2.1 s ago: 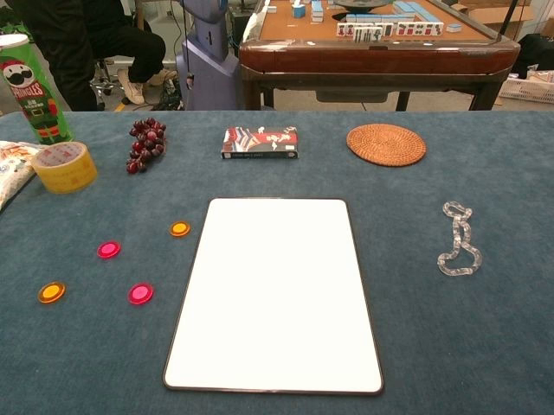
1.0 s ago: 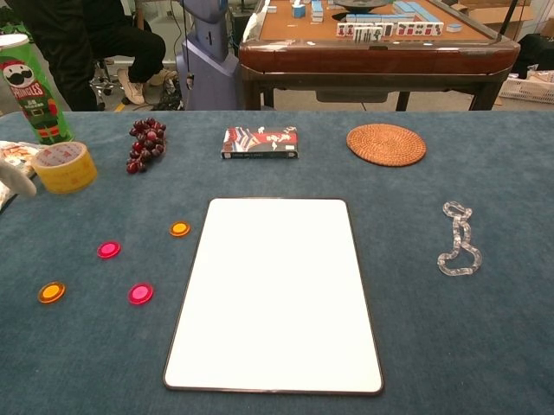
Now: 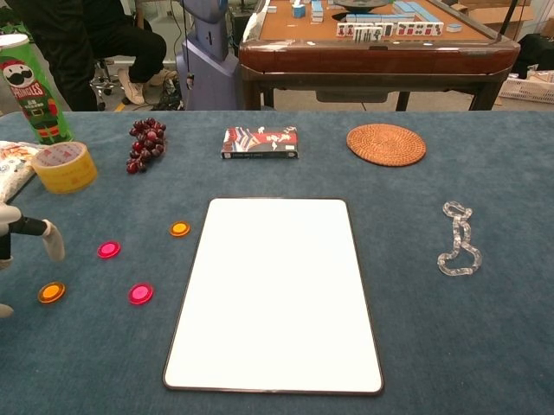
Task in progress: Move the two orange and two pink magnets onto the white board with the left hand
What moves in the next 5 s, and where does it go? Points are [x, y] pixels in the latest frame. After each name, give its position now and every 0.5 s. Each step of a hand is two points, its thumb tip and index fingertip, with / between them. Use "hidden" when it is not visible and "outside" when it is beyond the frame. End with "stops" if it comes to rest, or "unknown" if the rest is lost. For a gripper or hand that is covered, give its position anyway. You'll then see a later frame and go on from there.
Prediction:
orange round magnet: [51, 292] [51, 292] [51, 292] [51, 292] [51, 292] [51, 292] [51, 292] [53, 291] [60, 285] [103, 282] [161, 289]
left robot hand: [10, 311]/[59, 257] [25, 314]/[66, 268] [38, 304]/[70, 268] [43, 302]/[69, 273] [39, 301]/[64, 274] [37, 303]/[61, 276] [38, 304]/[60, 278] [41, 303]/[61, 278] [47, 298]/[66, 272] [89, 295]/[110, 269] [148, 300]/[170, 276]

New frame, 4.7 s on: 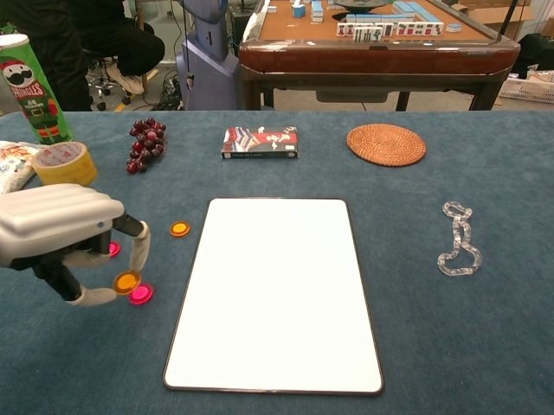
orange round magnet: [127, 282] [183, 294] [213, 308] [214, 315] stops
left robot hand: [113, 295]/[135, 269] [171, 303]/[193, 280] [197, 317]/[224, 292] [170, 276]/[205, 232] [159, 234]/[181, 198] [180, 240]/[195, 209] [177, 238]/[190, 211] [177, 239]/[188, 214] [178, 240]/[188, 217] stops

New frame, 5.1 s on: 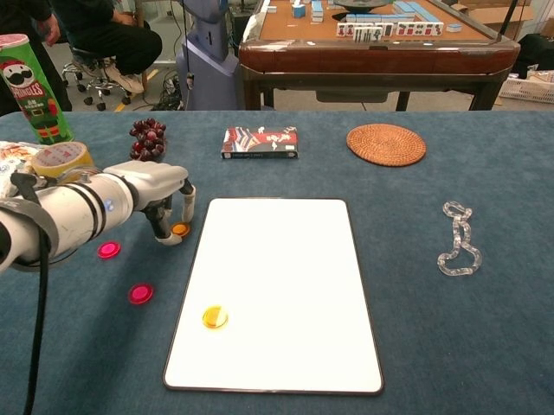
orange round magnet: [180, 229] [192, 233] [203, 252] [206, 274] [210, 284] stops
left robot hand: [178, 239]/[186, 220] [190, 245]/[199, 225] [199, 266]/[214, 243] [201, 289]/[218, 265] [197, 288]/[224, 252] [161, 281]/[187, 251] [142, 296]/[168, 266] [138, 303]/[163, 273] [136, 307]/[158, 280] [134, 309]/[153, 284] [132, 306]/[151, 284]

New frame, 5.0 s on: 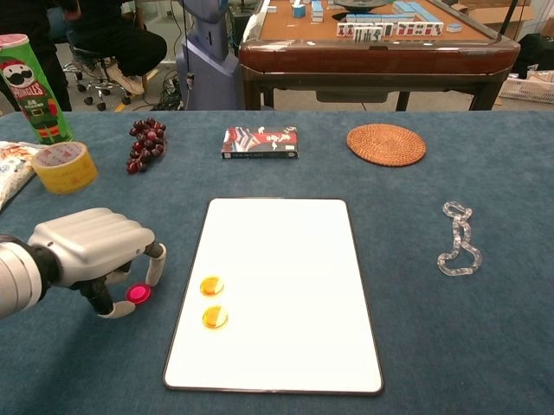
pink round magnet: [138, 293] [136, 291] [175, 261] [217, 233] [248, 227] [258, 232] stops
left robot hand: [132, 306]/[151, 284] [131, 303]/[147, 281] [171, 274]/[186, 250] [214, 247]/[226, 223] [245, 233]/[257, 209] [244, 225]/[262, 194] [183, 222]/[204, 189] [129, 239]/[151, 207] [107, 253]/[127, 223] [106, 260]/[124, 233] [104, 262]/[121, 236]

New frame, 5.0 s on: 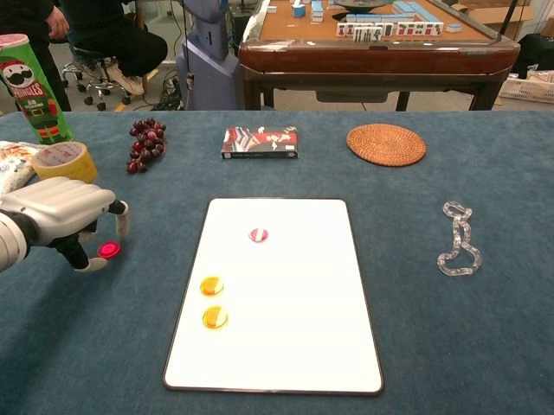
pink round magnet: [108, 249] [108, 249] [108, 249] [108, 249] [108, 249] [108, 249] [108, 249] [115, 247] [153, 237] [218, 236] [241, 243]
left robot hand: [104, 262]/[121, 236] [104, 262]/[118, 239] [103, 262]/[117, 239] [105, 263]/[120, 240] [108, 262]/[122, 240] [105, 260]/[117, 239] [104, 260]/[115, 239] [110, 259]/[122, 238] [147, 251]/[160, 227] [212, 250]/[226, 225] [235, 257]/[250, 233]

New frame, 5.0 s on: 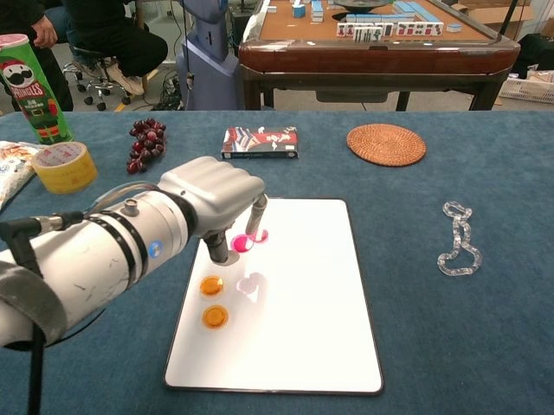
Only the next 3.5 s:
pink round magnet: [241, 243] [252, 248] [262, 249] [266, 251] [268, 256] stops
left robot hand: [235, 257]/[250, 233] [245, 262]/[261, 239] [254, 263]/[269, 237] [255, 260]/[274, 230] [228, 243]/[258, 196] [141, 195]/[177, 137] [16, 174]/[57, 114] outside

